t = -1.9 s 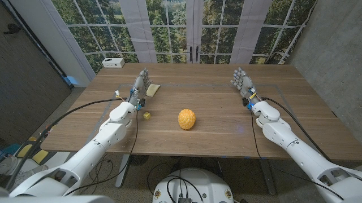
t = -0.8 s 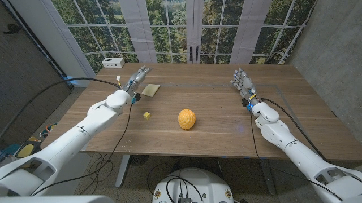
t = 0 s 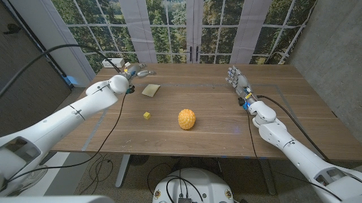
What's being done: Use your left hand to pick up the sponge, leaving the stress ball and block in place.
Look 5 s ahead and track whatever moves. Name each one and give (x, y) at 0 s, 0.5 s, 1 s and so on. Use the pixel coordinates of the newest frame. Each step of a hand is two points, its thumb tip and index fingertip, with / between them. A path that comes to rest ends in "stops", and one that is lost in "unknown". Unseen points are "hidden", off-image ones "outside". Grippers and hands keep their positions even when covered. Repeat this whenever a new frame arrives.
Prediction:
left robot hand: (156, 73)/(147, 65) (154, 76)/(146, 63) (152, 78)/(149, 62) (148, 79)/(151, 64) (146, 81)/(151, 67) (147, 83)/(152, 70) (148, 86)/(155, 74) (148, 88)/(156, 77) (147, 91)/(157, 79) (146, 93)/(157, 80) (145, 95)/(157, 82)
right robot hand: (226, 78)/(234, 66) (223, 77)/(231, 64) (223, 76)/(230, 64) (223, 75)/(229, 63) (221, 74)/(228, 61) (218, 72)/(225, 59) (215, 69)/(221, 56) (212, 68)/(218, 55) (210, 67)/(216, 54) (208, 68)/(213, 55) (207, 68)/(212, 55)

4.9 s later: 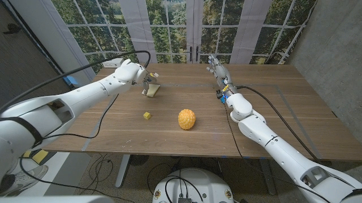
pale yellow sponge: (150, 90) (150, 90) (150, 90) (149, 90) (149, 88) (149, 85) (149, 83) (148, 83) (148, 85) (148, 87) hidden
left robot hand: (144, 94)/(156, 81) (147, 97)/(158, 83) (147, 97)/(158, 85) (148, 95)/(156, 86) (149, 92)/(155, 85) (149, 90)/(154, 83) (150, 87)/(154, 80) (150, 86)/(154, 79) (150, 88)/(154, 81) (150, 91)/(155, 85) (150, 96)/(155, 89)

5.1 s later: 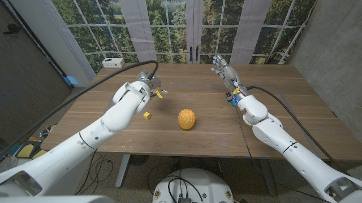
left robot hand: (150, 97)/(155, 90) (149, 103)/(154, 96) (147, 107)/(152, 100) (147, 111)/(152, 104) (147, 114)/(152, 107) (147, 116)/(152, 109) (147, 117)/(153, 110) (148, 118)/(155, 111) (150, 118)/(156, 112) (150, 118)/(156, 111) (148, 116)/(154, 110)
right robot hand: (212, 69)/(218, 55) (210, 69)/(217, 55) (209, 69)/(216, 56) (209, 71)/(216, 58) (209, 72)/(216, 59) (210, 74)/(216, 60) stops

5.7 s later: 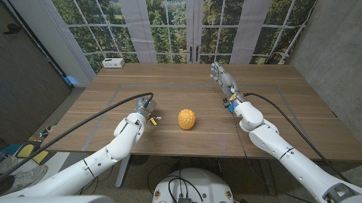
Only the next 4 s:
pale yellow sponge: hidden hidden hidden (142, 93) (144, 87) (144, 83) (143, 82) (141, 78) (139, 74)
left robot hand: (147, 114)/(150, 108) (146, 108)/(148, 102) (145, 101)/(146, 96) (146, 94)/(145, 89) (149, 86)/(147, 81) (150, 83)/(147, 76) (149, 81)/(145, 74) (147, 76)/(142, 70) (145, 72)/(140, 65)

